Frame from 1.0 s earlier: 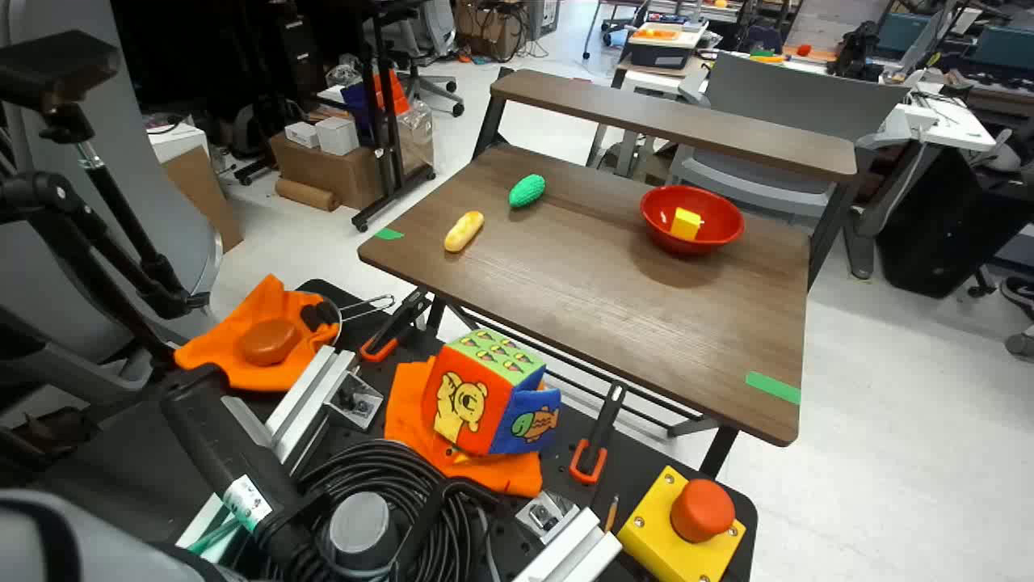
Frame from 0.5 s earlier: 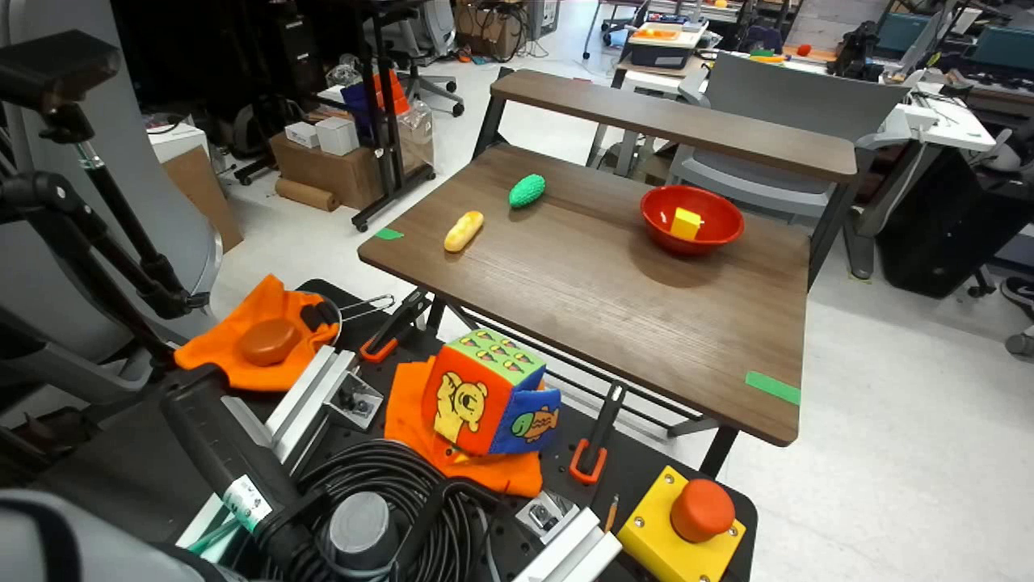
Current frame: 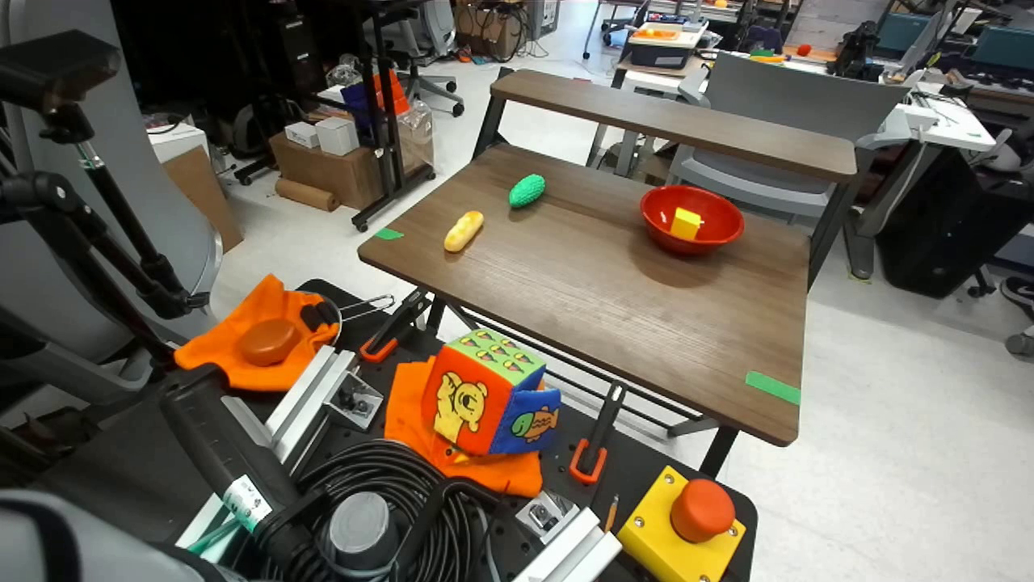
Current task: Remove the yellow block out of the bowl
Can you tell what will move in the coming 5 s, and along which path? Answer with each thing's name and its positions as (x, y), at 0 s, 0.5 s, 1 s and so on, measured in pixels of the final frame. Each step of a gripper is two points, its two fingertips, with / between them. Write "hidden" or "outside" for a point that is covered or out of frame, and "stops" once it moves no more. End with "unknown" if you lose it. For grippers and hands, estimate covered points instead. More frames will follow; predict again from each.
yellow block: (687, 225) (687, 225) (687, 225) (687, 225) (687, 225) (687, 225) (687, 225) (689, 224) (692, 224) (694, 219) (690, 157)
gripper: outside outside (724, 51)/(632, 48) (732, 136)/(661, 125) (746, 188)/(684, 173) (739, 217)/(681, 203) (718, 227)/(663, 212) (710, 227)/(657, 214) (708, 234)/(661, 224) (706, 241)/(679, 237) (722, 170)/(693, 170)

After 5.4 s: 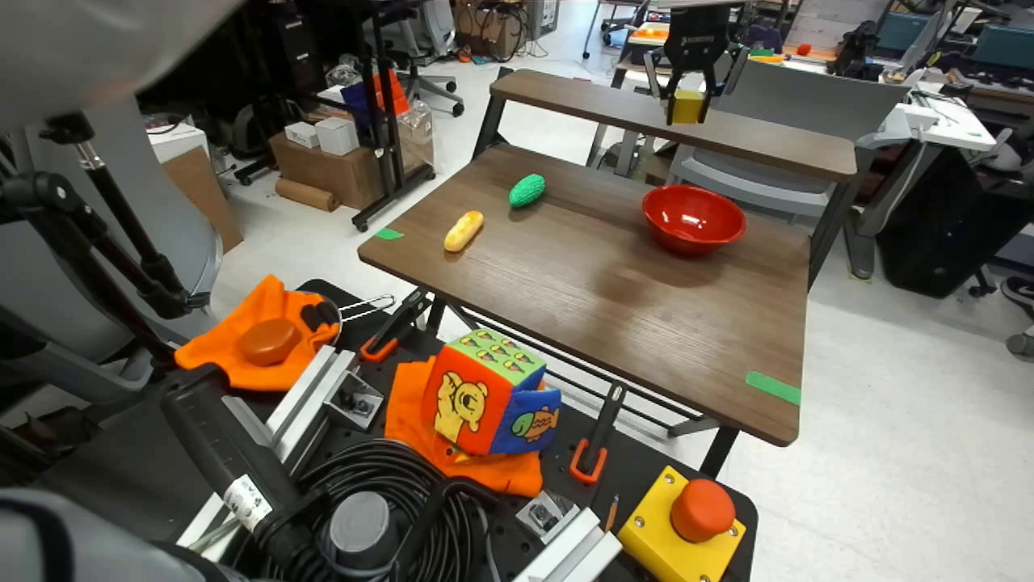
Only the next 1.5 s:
yellow block: (687, 107) (643, 145) (600, 184) (559, 220)
gripper: (699, 125)/(670, 126) (623, 157)/(598, 158) (588, 210)/(564, 214) (580, 242)/(557, 250)

